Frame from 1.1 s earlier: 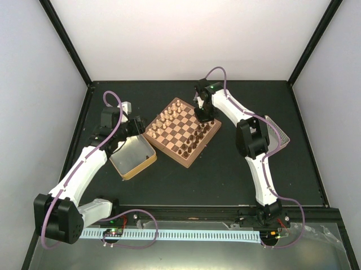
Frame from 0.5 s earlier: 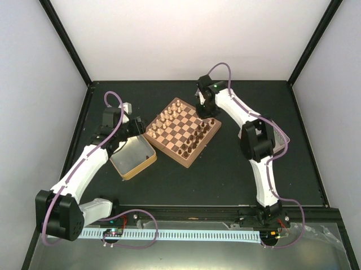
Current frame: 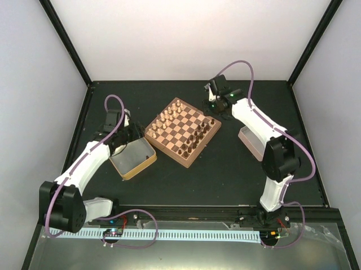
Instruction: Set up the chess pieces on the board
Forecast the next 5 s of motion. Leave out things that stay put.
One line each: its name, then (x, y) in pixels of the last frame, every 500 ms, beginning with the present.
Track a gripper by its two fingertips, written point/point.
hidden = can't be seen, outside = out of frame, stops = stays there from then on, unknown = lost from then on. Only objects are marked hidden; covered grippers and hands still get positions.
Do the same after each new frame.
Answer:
dark chess pawn: (147, 157) (147, 157) (147, 157) (147, 157) (147, 153) (146, 148) (145, 148) (144, 148) (144, 148) (144, 148) hidden
left gripper: (142, 125)/(144, 134) (142, 148)/(142, 153) (139, 141)/(136, 145) (134, 133)/(130, 136) (128, 135)/(123, 137) (123, 137)/(118, 139) (123, 130)/(117, 132) (143, 137)/(140, 141) (147, 143)/(144, 147) (146, 144)/(142, 148) (141, 138)/(138, 141)
right gripper: (205, 115)/(205, 110) (210, 123)/(209, 118) (212, 124)/(212, 120) (215, 125)/(215, 120) (219, 124)/(219, 119) (218, 122)/(218, 117) (217, 123)/(217, 118) (218, 126)/(218, 121) (218, 127)/(218, 122) stops

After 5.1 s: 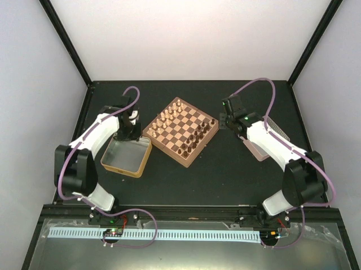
left gripper: (140, 137)/(137, 140) (180, 111)/(177, 114) (192, 113)/(189, 115) (203, 115)/(200, 117) (208, 117)/(205, 118) (209, 117)/(205, 119) (210, 110)/(205, 114) (193, 99)/(190, 107) (161, 110)/(159, 126) (133, 131)/(129, 156) (120, 140)/(117, 165)
right gripper: (221, 128)/(220, 123) (229, 133)/(230, 127) (231, 136)/(231, 131) (232, 140)/(232, 134) (232, 142)/(233, 136) (232, 142)/(233, 136) (233, 141)/(233, 135) (230, 133)/(231, 124) (232, 129)/(234, 117) (246, 138)/(248, 124) (271, 154)/(278, 134)

